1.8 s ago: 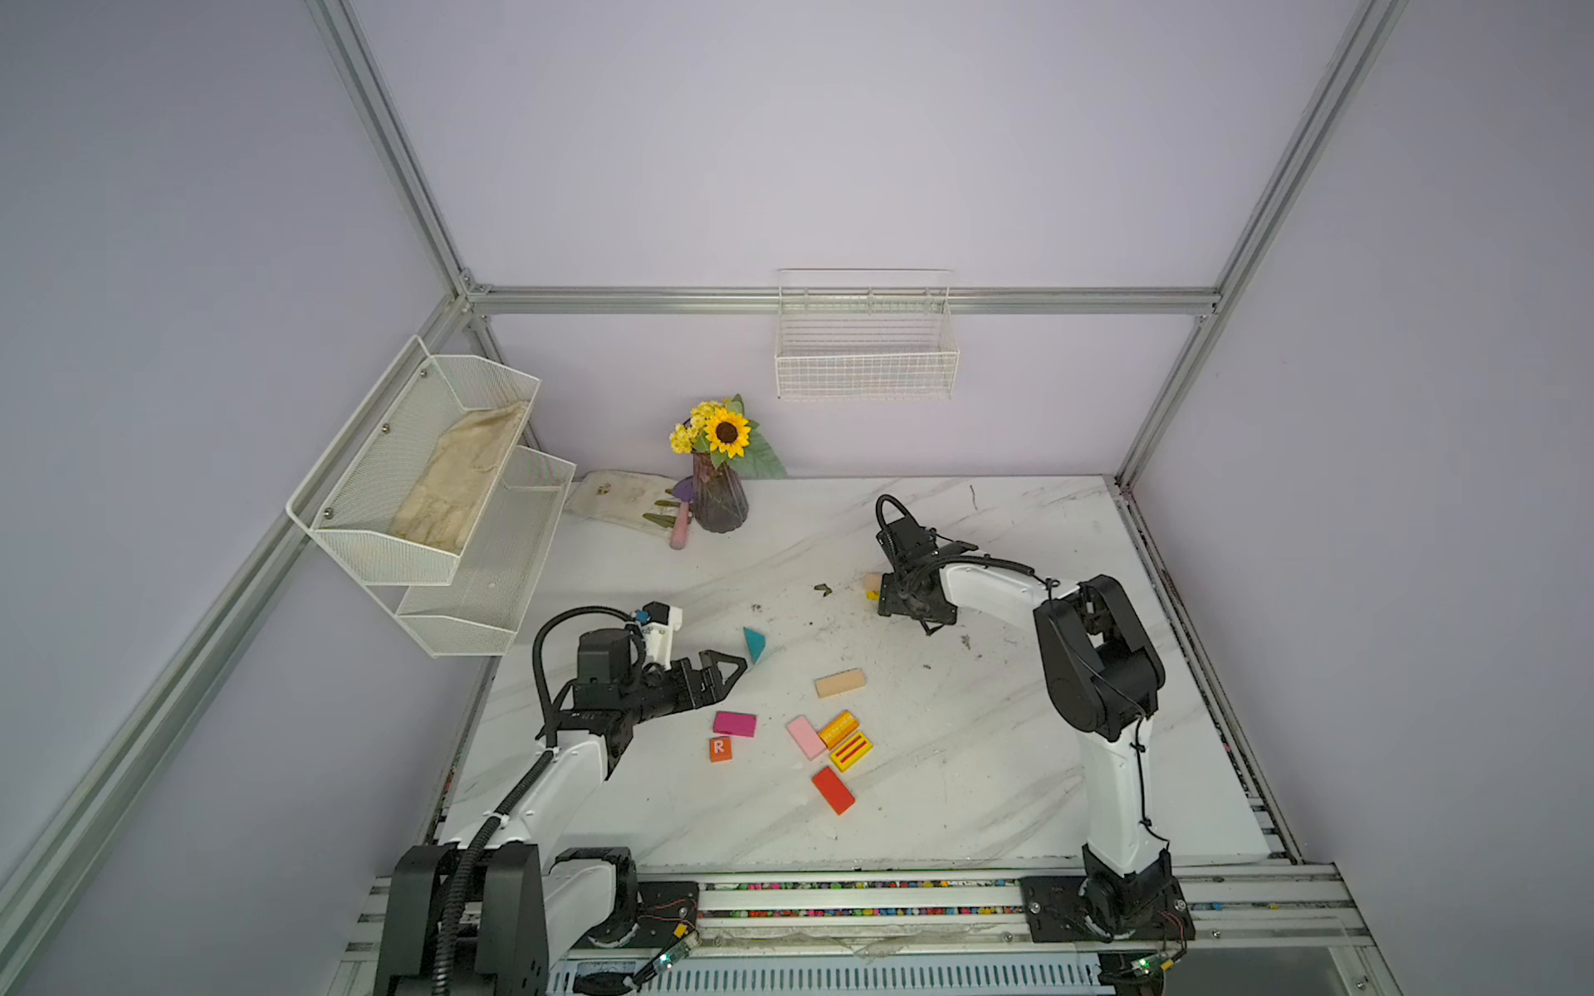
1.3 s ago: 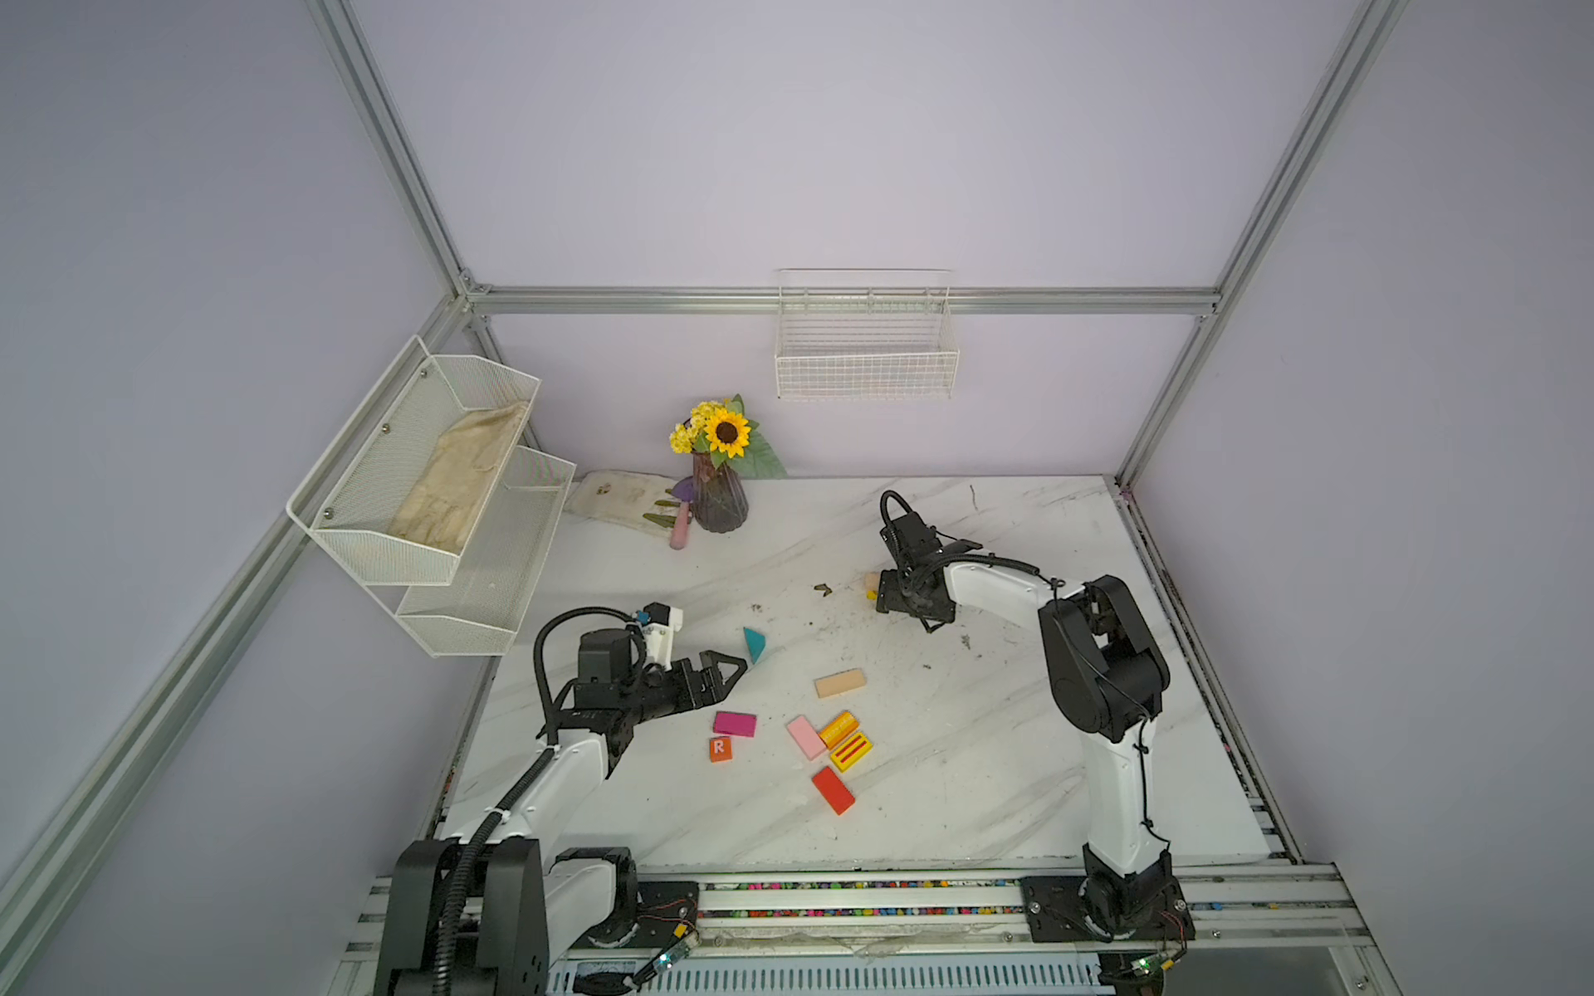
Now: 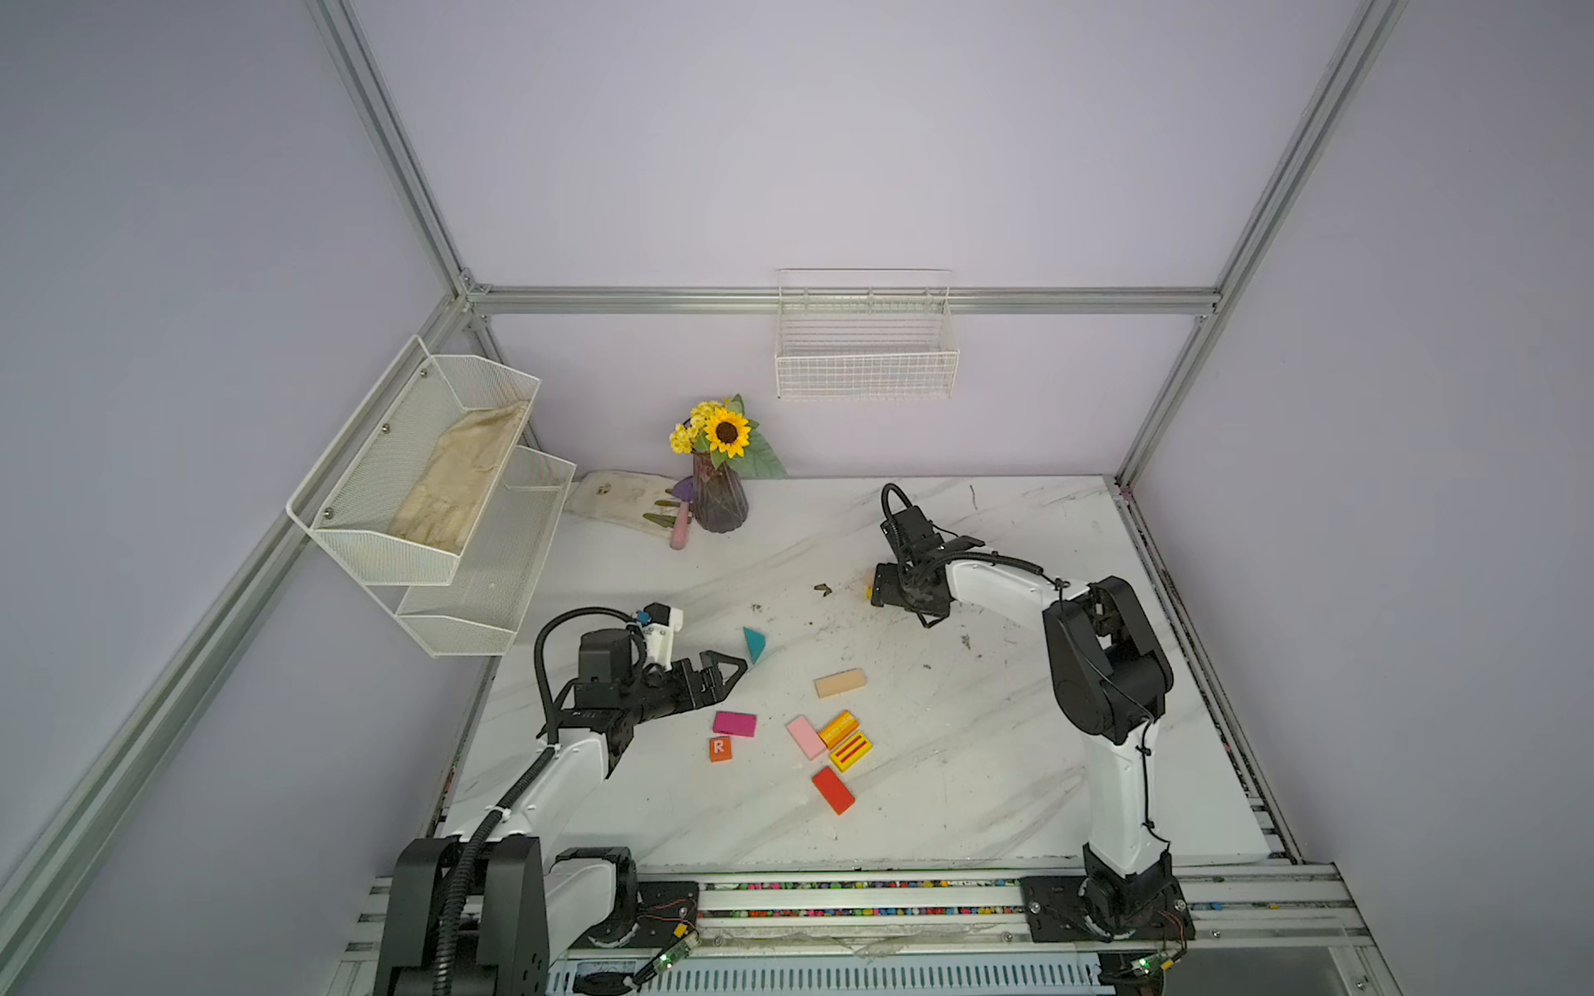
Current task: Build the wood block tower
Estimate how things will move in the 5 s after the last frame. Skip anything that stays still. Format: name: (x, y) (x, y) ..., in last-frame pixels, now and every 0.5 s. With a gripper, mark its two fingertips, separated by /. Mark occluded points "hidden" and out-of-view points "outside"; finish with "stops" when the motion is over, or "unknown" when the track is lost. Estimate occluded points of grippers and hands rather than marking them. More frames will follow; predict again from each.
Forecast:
left gripper: (747, 660)/(740, 675) (751, 610)/(748, 622) (755, 560)/(757, 570) (824, 558)/(825, 568) (865, 558)/(865, 566) (882, 562)/(880, 570) stops
right gripper: (877, 565)/(872, 605) (905, 558)/(899, 594) (934, 550)/(927, 583) (927, 550)/(919, 583) (920, 552)/(912, 584) stops

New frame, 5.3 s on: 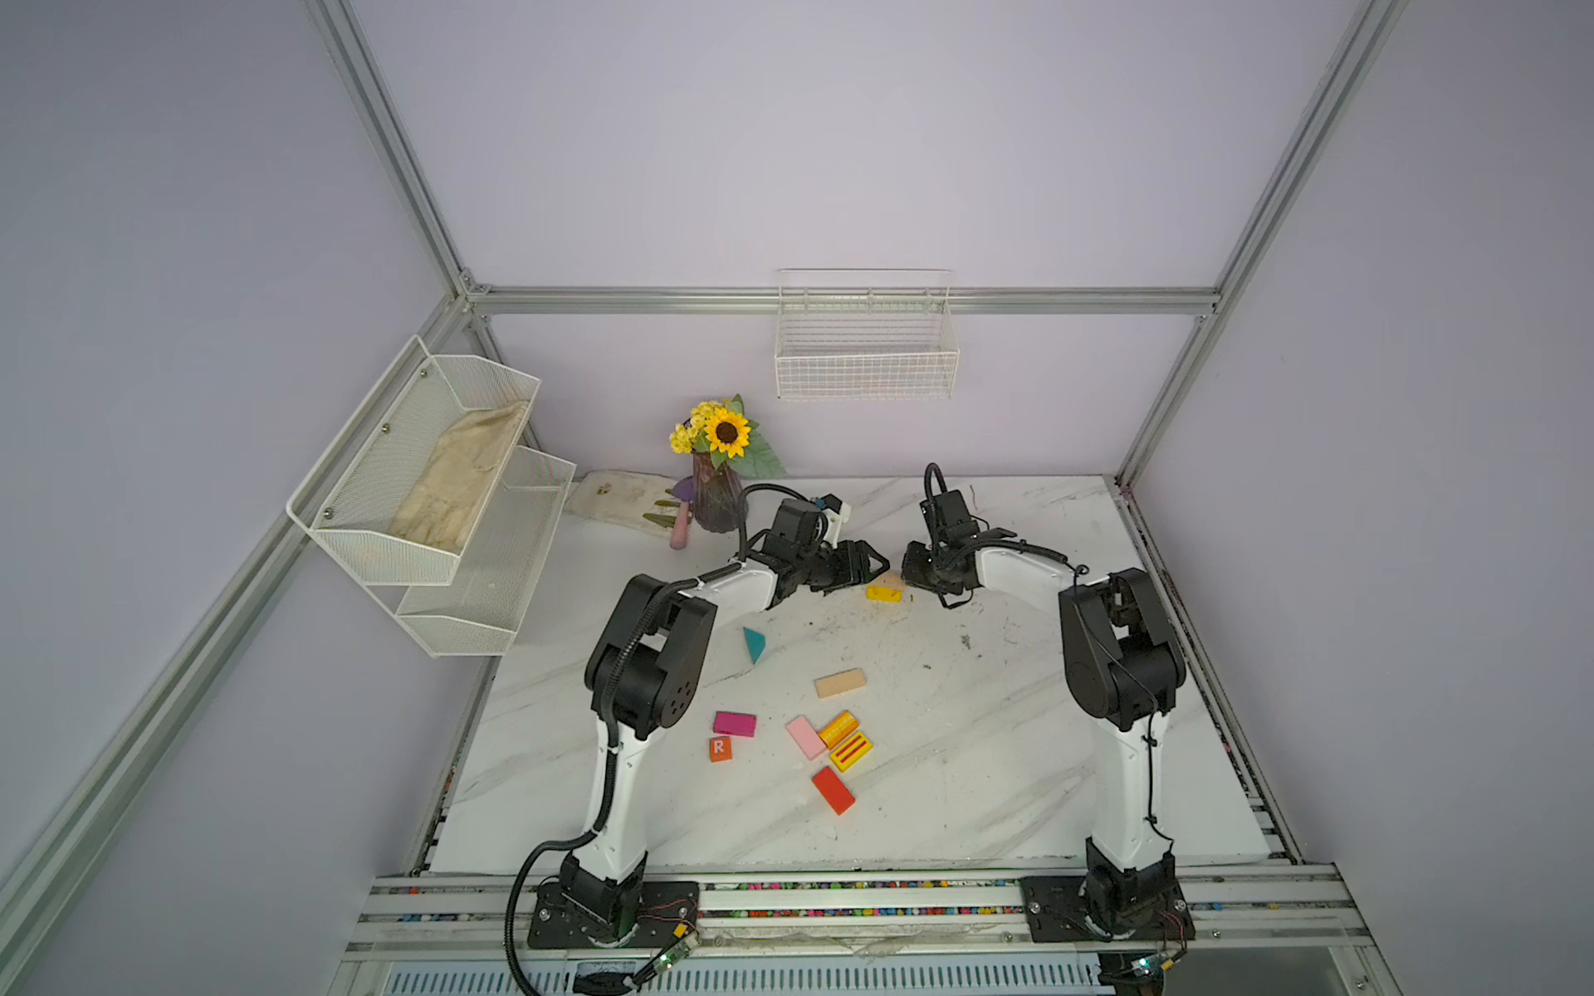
right gripper: (909, 550)/(902, 580) (907, 550)/(899, 580) (909, 555)/(902, 585) (909, 557)/(904, 587) (909, 560)/(902, 590) (909, 560)/(903, 590) (909, 560)/(904, 590) (909, 560)/(904, 590) (922, 555)/(914, 588) (948, 562)/(936, 599) (992, 569)/(977, 605)

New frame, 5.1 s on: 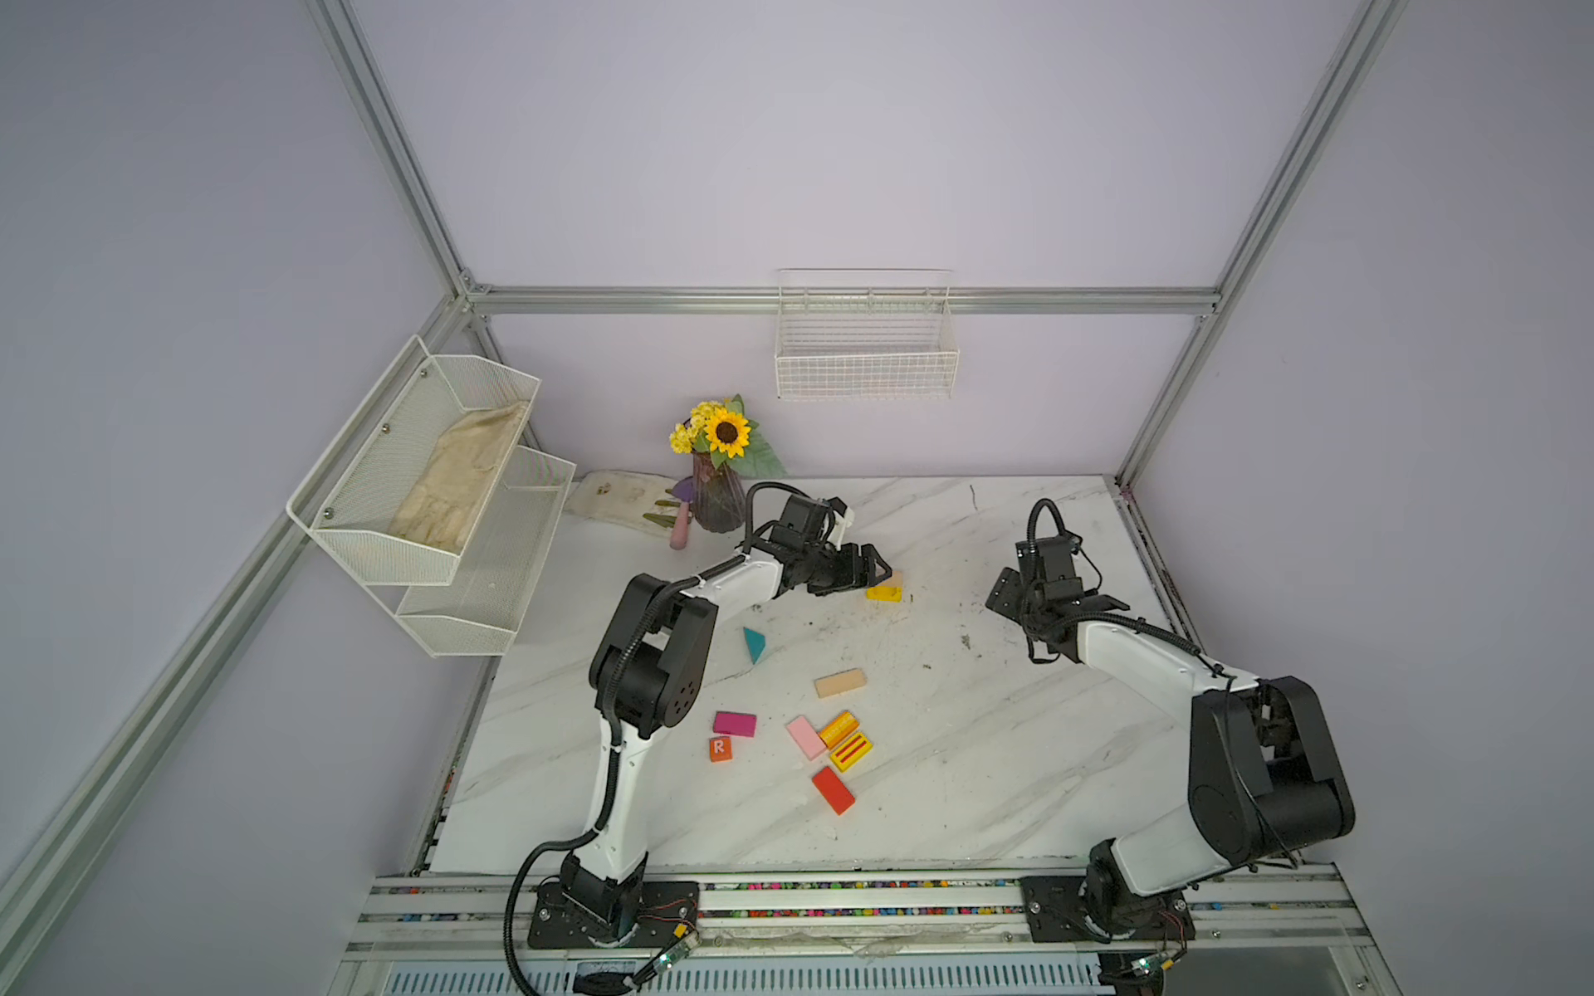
plain wood rectangular block: (879, 578) (862, 583) (862, 585) (862, 585) (859, 590) (851, 603) (844, 615) (839, 622) hidden hidden (864, 615)
left gripper: (892, 568)/(887, 578) (892, 563)/(887, 573) (889, 555)/(885, 565) (882, 548)/(879, 559) (875, 561)/(870, 573) (863, 574)/(858, 586) (851, 587)/(846, 600) (796, 595)/(797, 616) (654, 627)/(676, 669) stops
right gripper: (1001, 570)/(986, 605) (1001, 593)/(986, 622) (1000, 589)/(985, 619) (997, 587)/(982, 617) (986, 584)/(971, 615) (966, 582)/(952, 615) (946, 579)/(933, 615) (874, 585)/(868, 624) (818, 617)/(818, 654) (840, 623)/(840, 658) (869, 611)/(866, 647)

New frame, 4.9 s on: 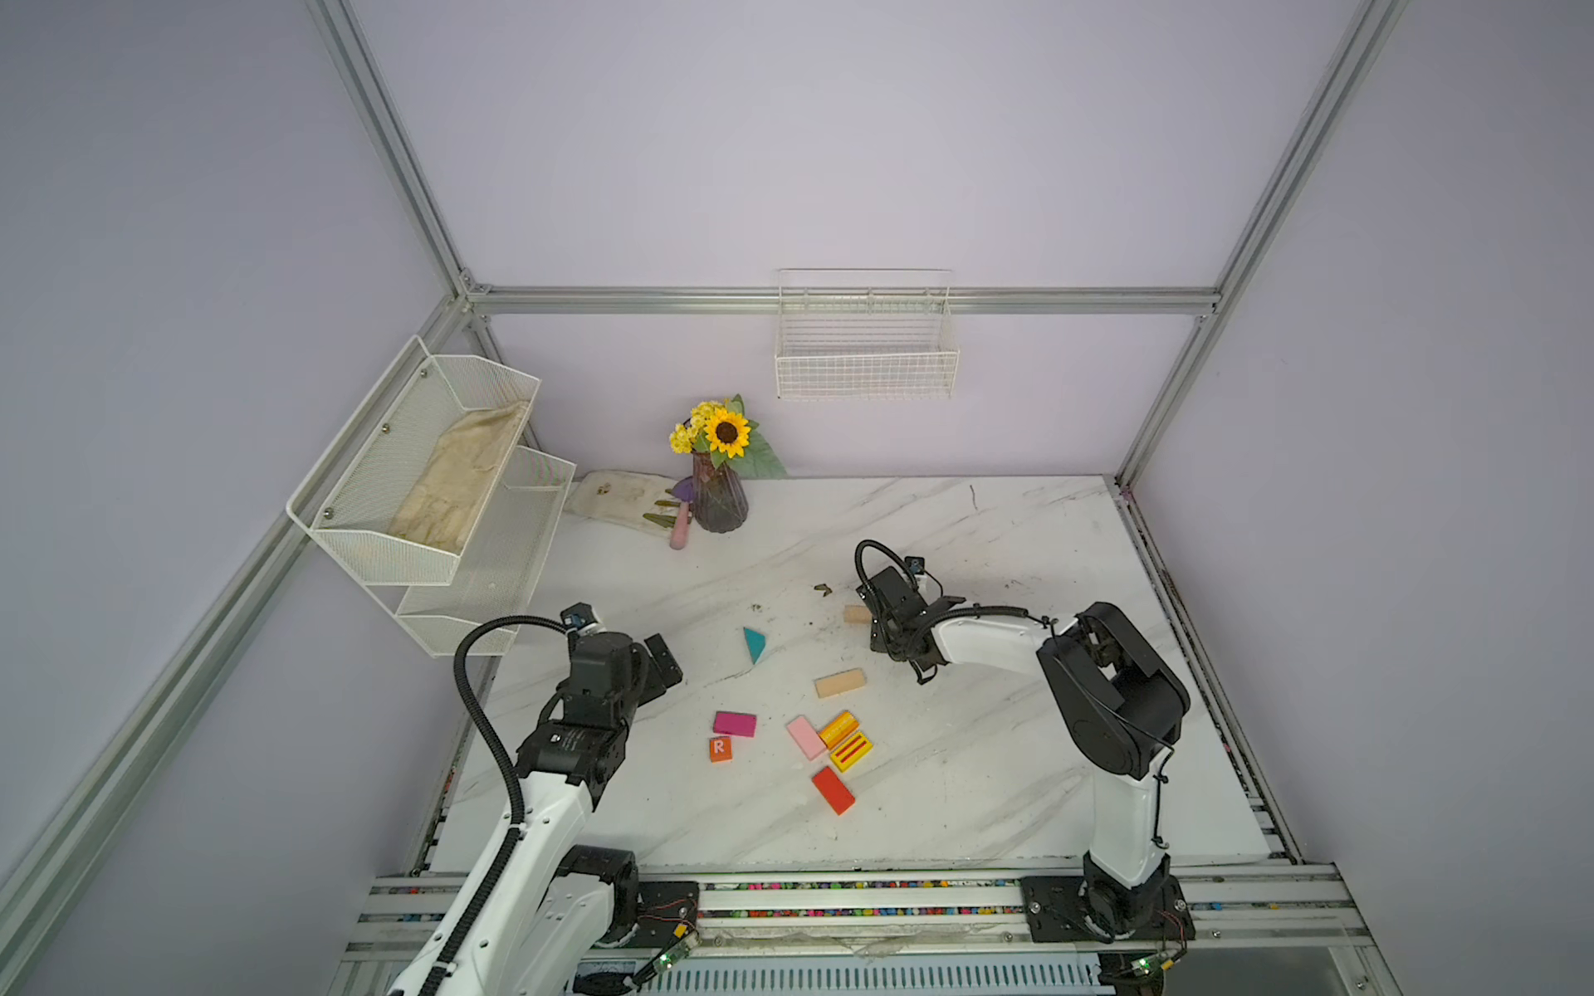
left gripper: (660, 635)/(682, 675) (660, 635)/(682, 675) (660, 636)/(684, 677) (668, 638)/(690, 679) (706, 641)/(715, 675) (745, 644)/(740, 671) (755, 645)/(747, 670) stops
right gripper: (874, 615)/(872, 650) (848, 595)/(843, 635) (839, 598)/(836, 634) (837, 598)/(835, 631) (852, 575)/(848, 610) (866, 552)/(862, 589) (862, 551)/(859, 588) stops

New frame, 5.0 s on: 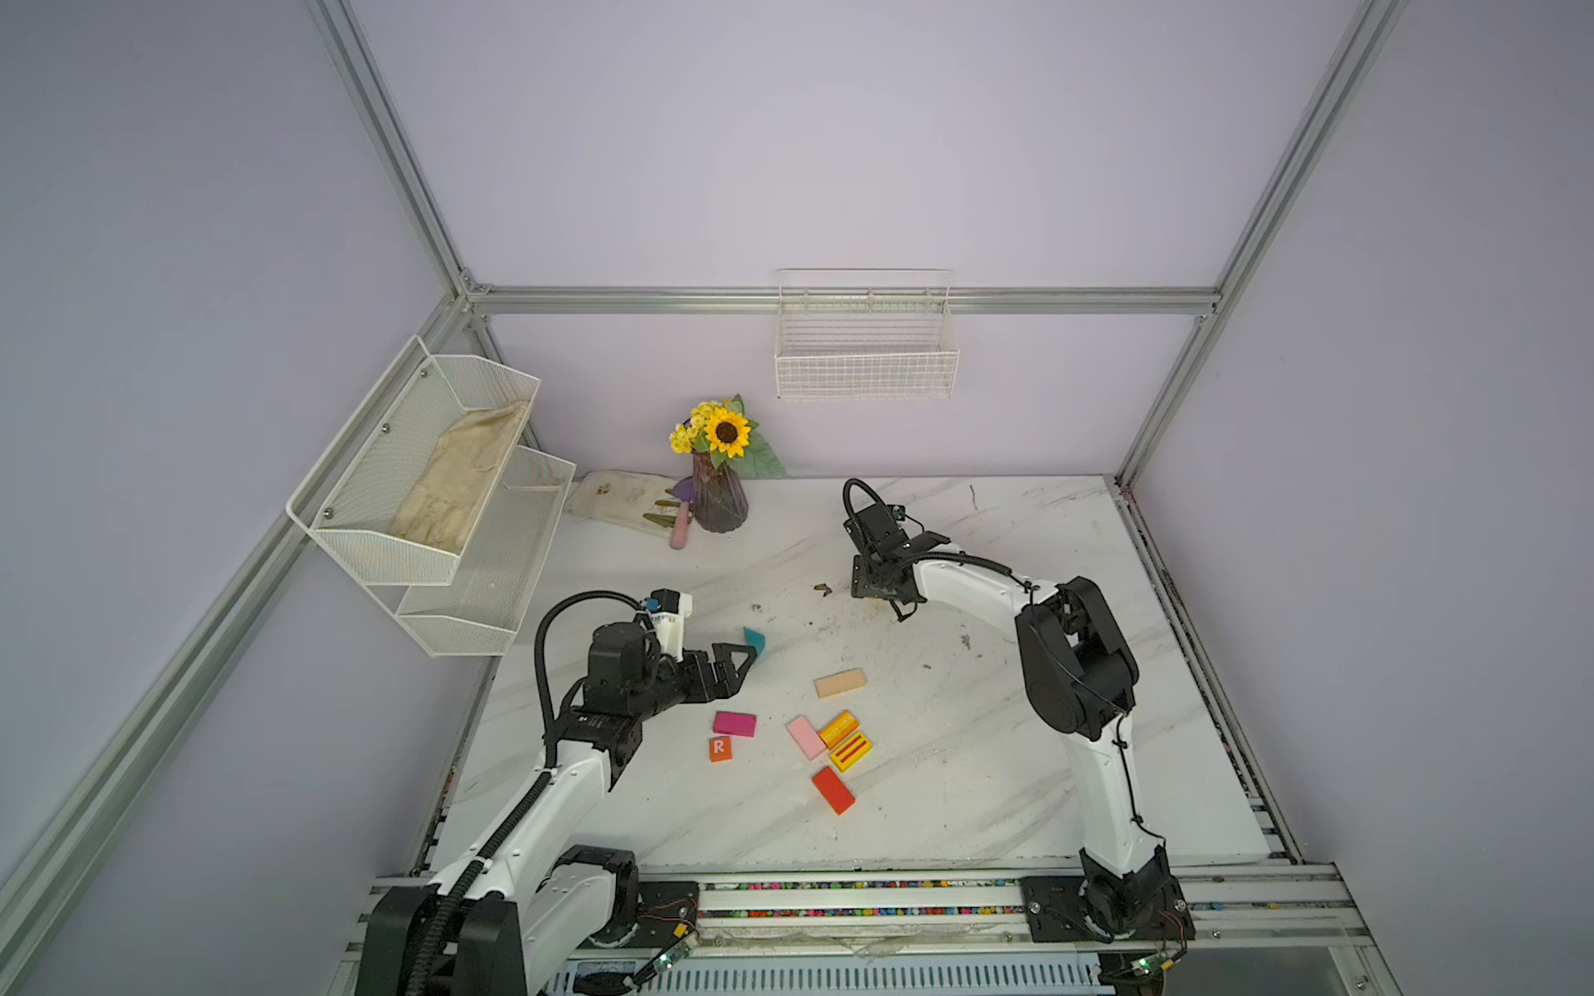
left gripper: (757, 647)/(747, 670) (757, 647)/(747, 670) (757, 647)/(747, 670) (757, 647)/(747, 670) (750, 652)/(742, 677) (727, 659)/(721, 692) stops
right gripper: (854, 558)/(852, 595) (856, 560)/(854, 597) (855, 562)/(850, 600) (859, 566)/(854, 603) (859, 580)/(857, 622) (816, 638)/(819, 683) (798, 668)/(808, 710) (802, 672)/(812, 712) (802, 655)/(812, 697) (847, 573)/(844, 615) (872, 535)/(867, 575)

